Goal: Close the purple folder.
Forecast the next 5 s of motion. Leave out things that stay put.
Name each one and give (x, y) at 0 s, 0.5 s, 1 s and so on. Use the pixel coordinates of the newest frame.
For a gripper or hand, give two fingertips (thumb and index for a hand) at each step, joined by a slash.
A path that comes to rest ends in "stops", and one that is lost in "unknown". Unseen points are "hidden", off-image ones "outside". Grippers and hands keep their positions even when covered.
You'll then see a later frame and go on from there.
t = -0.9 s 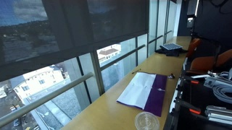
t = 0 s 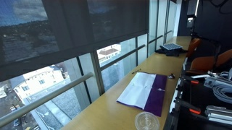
human hand: outside outside outside outside (229, 53)/(226, 55) (229, 57)/(226, 59) (230, 60)/(226, 62) (231, 61)/(227, 64) (231, 63)/(229, 65) (231, 62)/(228, 65) (231, 61)/(227, 64)
gripper: (190, 26)/(189, 28) (190, 27)/(189, 29) (172, 40)/(168, 42) (156, 50)/(150, 52) (151, 54)/(146, 54) (148, 62)/(143, 62) (146, 69)/(142, 69) (147, 71)/(145, 72) (147, 72)/(144, 74) (146, 73)/(143, 74) (144, 74)/(143, 75)

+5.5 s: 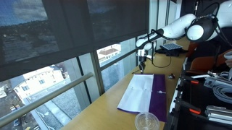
purple folder with white pages: (144, 95) (139, 89) (139, 74) (140, 69) (142, 69) (144, 71) (142, 74) (138, 78) (137, 83) stops
gripper: (142, 74)/(142, 74) (139, 68)/(139, 68) (134, 52)/(134, 52) (132, 45)/(132, 45) (132, 48)/(132, 48) (133, 52)/(133, 52) (131, 57)/(131, 57) (129, 62)/(129, 64) (134, 56)/(134, 61) (146, 41)/(143, 43) (151, 36)/(147, 37)

